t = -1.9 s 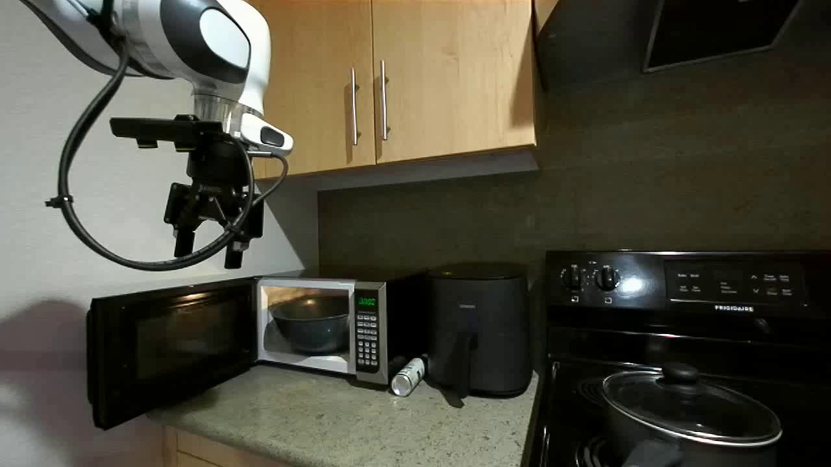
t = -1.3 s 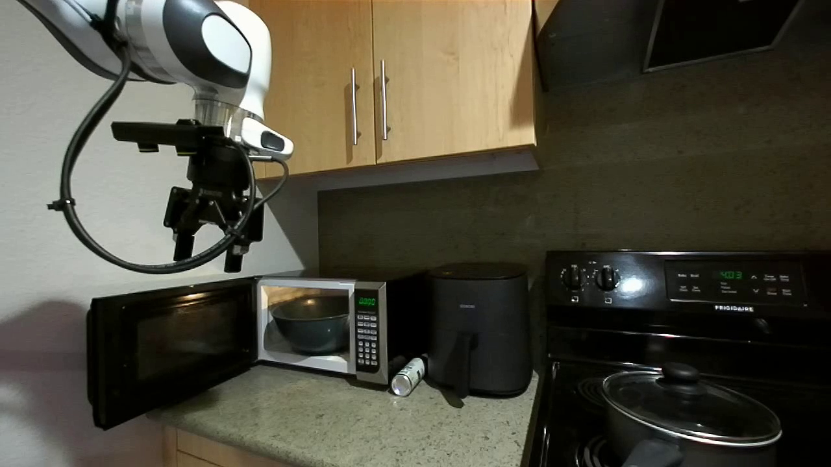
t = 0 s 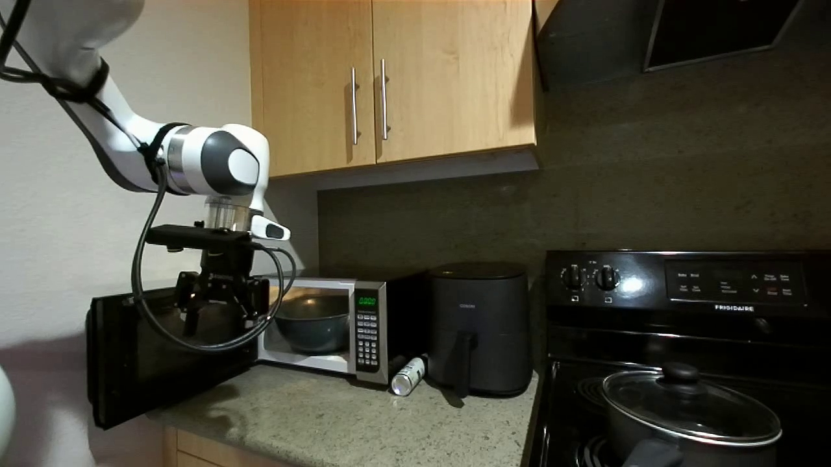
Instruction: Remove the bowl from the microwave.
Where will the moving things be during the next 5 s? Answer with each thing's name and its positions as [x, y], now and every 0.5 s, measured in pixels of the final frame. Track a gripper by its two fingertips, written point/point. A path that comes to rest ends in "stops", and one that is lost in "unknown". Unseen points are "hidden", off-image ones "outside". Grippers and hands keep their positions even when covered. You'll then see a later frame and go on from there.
gripper: [242, 343]/[193, 337] [232, 360]/[201, 339] [234, 358]/[208, 335] [252, 341]/[241, 312] [275, 337]/[267, 308] [313, 334]/[310, 305] [316, 334]/[313, 306] [315, 322]/[313, 294] [316, 334]/[314, 306] [310, 345]/[310, 321] [308, 341]/[308, 330]

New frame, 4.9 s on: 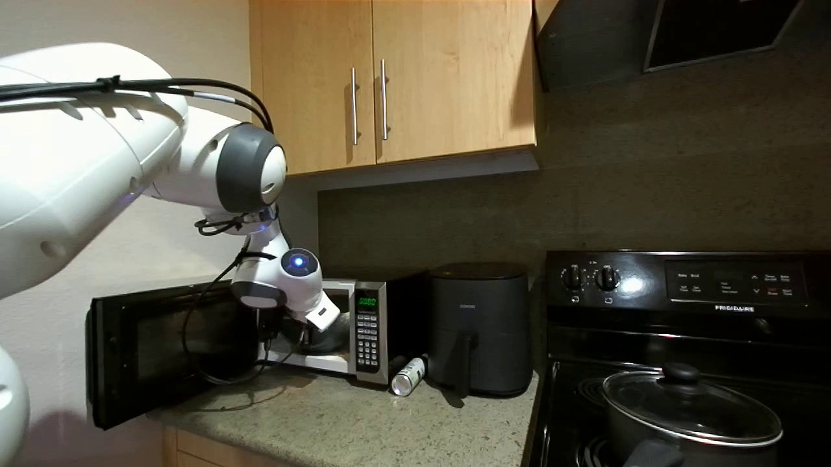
dark teal bowl: [313, 324] [307, 331] [301, 338] [295, 345] [294, 356] [293, 368] [297, 375] [358, 393] [395, 400] [418, 403] [416, 399]
gripper: [308, 341]/[308, 328] [311, 352]/[311, 350] [298, 356]/[298, 353] [293, 370]/[293, 368] [298, 394]/[298, 391] [293, 395]/[293, 393] [300, 406]/[300, 404] [344, 434]/[345, 431] [389, 438]/[391, 436] [387, 437]/[388, 434] [384, 445]/[386, 442]

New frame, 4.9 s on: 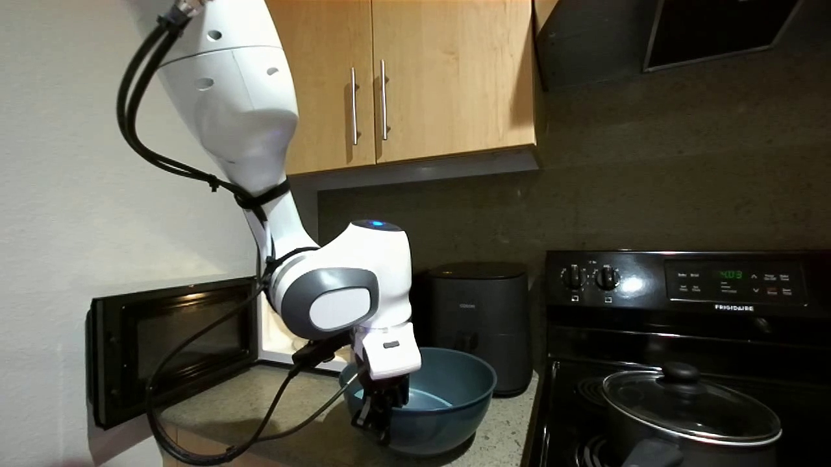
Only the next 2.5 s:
dark teal bowl: [418, 401] [410, 392] [401, 384] [399, 388] [398, 391] [396, 394]
gripper: [383, 444]/[385, 442] [378, 453]/[390, 436] [380, 419]/[400, 385] [381, 371]/[399, 334] [376, 354]/[394, 318] [366, 338]/[384, 302]

